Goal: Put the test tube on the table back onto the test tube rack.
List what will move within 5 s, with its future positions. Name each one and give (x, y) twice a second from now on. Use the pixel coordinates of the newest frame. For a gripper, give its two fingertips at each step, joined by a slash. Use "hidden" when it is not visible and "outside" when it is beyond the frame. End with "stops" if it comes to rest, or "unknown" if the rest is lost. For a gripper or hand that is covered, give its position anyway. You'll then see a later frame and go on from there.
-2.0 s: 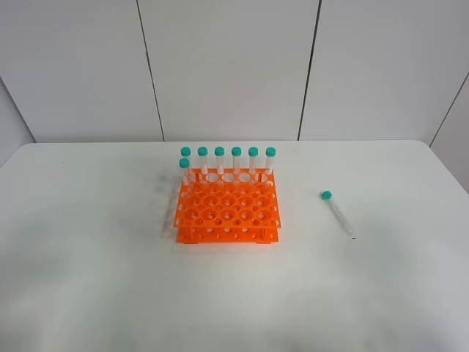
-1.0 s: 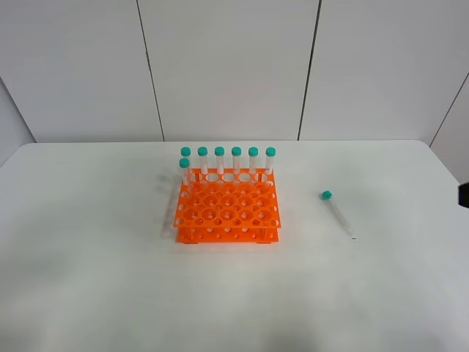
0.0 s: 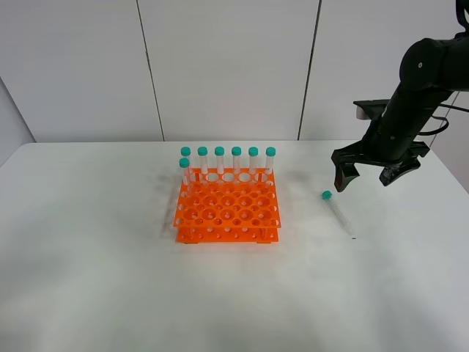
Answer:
clear test tube with green cap: (338, 213) (338, 213) (338, 213) (338, 213) (338, 213) (341, 212) (355, 169) (405, 152) (364, 165) (310, 180) (272, 185)
right gripper: (339, 191)/(385, 186) (339, 189)/(384, 183) (331, 212)/(373, 206) (327, 222)/(369, 216) (326, 226)/(366, 221) (341, 225)/(354, 221) (353, 183)/(364, 180) (404, 173)/(416, 169) (364, 186)/(374, 180) (311, 202)/(319, 192) (275, 208)/(282, 195)

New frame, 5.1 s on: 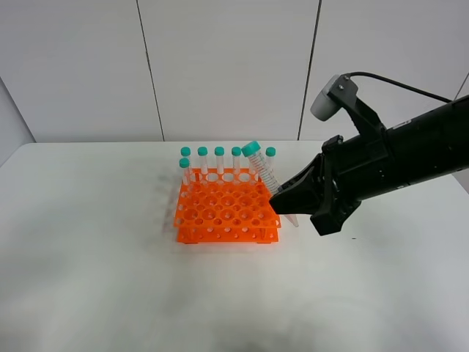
clear test tube with green cap: (270, 183) (270, 177) (270, 175) (268, 178) (260, 190) (256, 193) (251, 192) (250, 193) (248, 194) (244, 196) (241, 197)
left gripper: outside outside outside (144, 135)/(117, 150) (218, 139)/(194, 156) (238, 138)/(213, 156) (240, 138)/(216, 157) (247, 146)/(222, 163) (251, 151)/(226, 168) (249, 154)/(223, 170) (247, 156)/(222, 170)
right gripper: (273, 206)/(280, 194) (272, 199)/(280, 187) (272, 198)/(280, 186) (269, 199)/(277, 187) (260, 210)/(267, 198) (255, 214)/(263, 202) (251, 212)/(259, 200) (249, 213)/(257, 200) (247, 215)/(255, 202) (243, 217)/(251, 203) (240, 218)/(248, 205)

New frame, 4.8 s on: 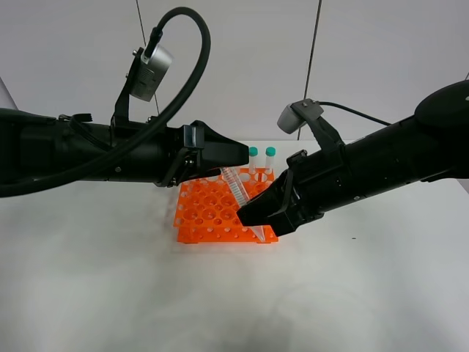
left gripper: (248, 155)/(221, 171) (244, 157)/(223, 169) (242, 158)/(226, 168) (239, 159)/(228, 165) (237, 159)/(229, 163) stops
right gripper: (240, 218)/(248, 205) (240, 218)/(248, 205) (239, 213)/(248, 201) (238, 214)/(248, 201) (241, 211)/(249, 199) (254, 200)/(255, 189) (305, 189)/(324, 182) (395, 182)/(456, 178) (401, 205)/(465, 201) (395, 220)/(455, 214) (419, 272)/(468, 268)

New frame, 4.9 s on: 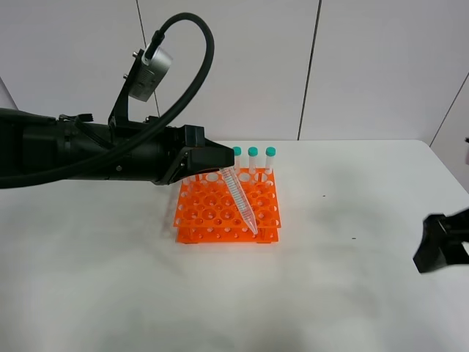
clear test tube with green cap: (236, 190) (236, 190) (236, 190) (234, 181) (197, 131) (186, 127) (187, 127) (210, 142) (207, 155) (204, 158) (204, 164)
left gripper: (234, 158)/(229, 161) (234, 158)/(229, 161) (234, 158)/(229, 161) (230, 146)/(224, 151) (188, 86)/(182, 92) (187, 114)/(182, 101) (198, 134)/(192, 109) (225, 141)/(216, 123) (222, 152)/(213, 136) (220, 158)/(210, 140) (221, 165)/(211, 148)

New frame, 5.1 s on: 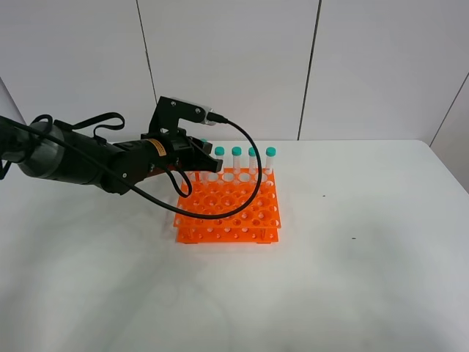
clear test tube with green cap: (204, 165) (204, 173) (204, 175) (203, 178) stops
left gripper: (221, 166)/(211, 148) (219, 174)/(210, 156) (219, 175)/(209, 159) (217, 177)/(208, 161) (217, 177)/(207, 161) (216, 172)/(209, 156) (188, 160)/(171, 147) (156, 148)/(128, 139) (103, 149)/(65, 145) (68, 196)/(27, 194) (4, 315)/(0, 315)

